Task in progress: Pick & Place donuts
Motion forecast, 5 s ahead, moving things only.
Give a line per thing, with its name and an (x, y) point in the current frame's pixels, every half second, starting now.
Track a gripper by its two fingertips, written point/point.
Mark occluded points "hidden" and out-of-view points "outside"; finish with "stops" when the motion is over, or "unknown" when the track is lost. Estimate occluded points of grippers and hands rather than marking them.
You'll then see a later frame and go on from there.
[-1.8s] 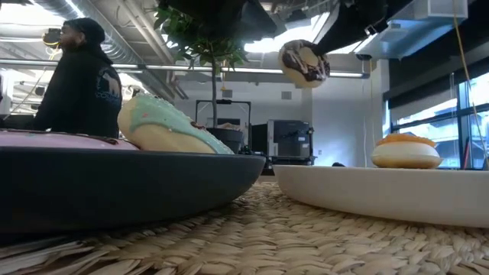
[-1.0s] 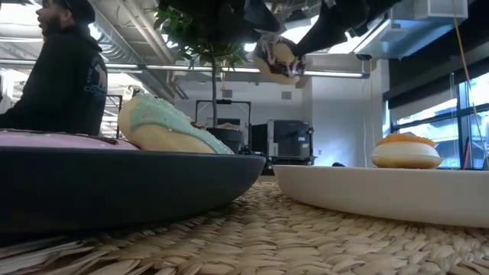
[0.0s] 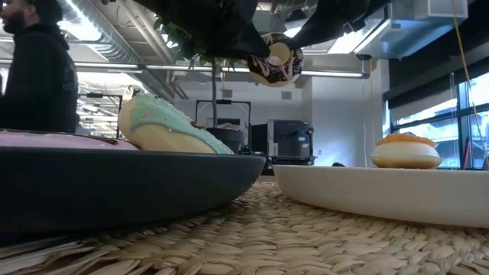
chocolate drizzled donut: (275, 60) (254, 46) (99, 24) (21, 66) (23, 90) (36, 105) (41, 112) (42, 111) (40, 108) (44, 108) (40, 114)
dark gray plate: (116, 189) (116, 189) (116, 189) (116, 189) (121, 188) (126, 187) (128, 186) (128, 186) (131, 186) (131, 186) (127, 188)
mint green frosted donut: (172, 134) (172, 134) (172, 134) (172, 134) (180, 134) (190, 135) (194, 135) (194, 135) (197, 135) (197, 135) (192, 135)
pink frosted donut: (55, 153) (55, 153) (55, 153) (55, 153) (64, 154) (75, 155) (79, 155) (79, 155) (86, 155) (86, 155) (81, 156)
robot's left gripper: (257, 57)/(267, 55) (252, 41)/(253, 41) (121, 30)/(117, 26) (34, 69)/(20, 65) (28, 98)/(15, 95) (78, 108)/(68, 106) (77, 108)/(68, 106) (78, 107)/(68, 106) (73, 102)/(63, 100) (96, 105)/(59, 100) (85, 117)/(45, 114)
robot's right gripper: (291, 46)/(291, 46) (300, 42)/(300, 43) (325, 29)/(323, 36) (322, 40)/(320, 46) (319, 36)/(318, 43) stops

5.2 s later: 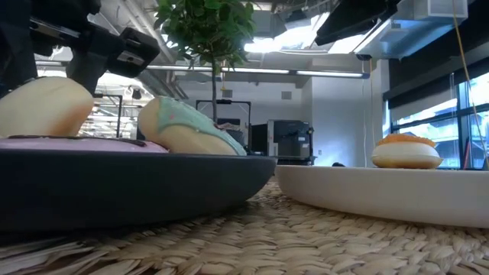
chocolate drizzled donut: (36, 118) (52, 119) (49, 119) (46, 119) stops
robot's left gripper: (79, 118)/(34, 113) (111, 112)/(65, 107) (111, 109)/(58, 102) (93, 97)/(38, 83) (155, 56)/(130, 38) (168, 61)/(156, 40) (146, 79)/(139, 67) (133, 72)/(125, 59) (127, 66)/(119, 54) (130, 66)/(122, 56) (132, 69)/(125, 59)
robot's right gripper: (319, 36)/(318, 43) (319, 36)/(318, 43) (320, 38)/(318, 44) (320, 39)/(318, 44) (354, 78)/(344, 82) (402, 72)/(389, 83) (414, 75)/(399, 87) (420, 67)/(405, 79) (419, 68)/(404, 80) (407, 81)/(395, 91) (412, 56)/(395, 70)

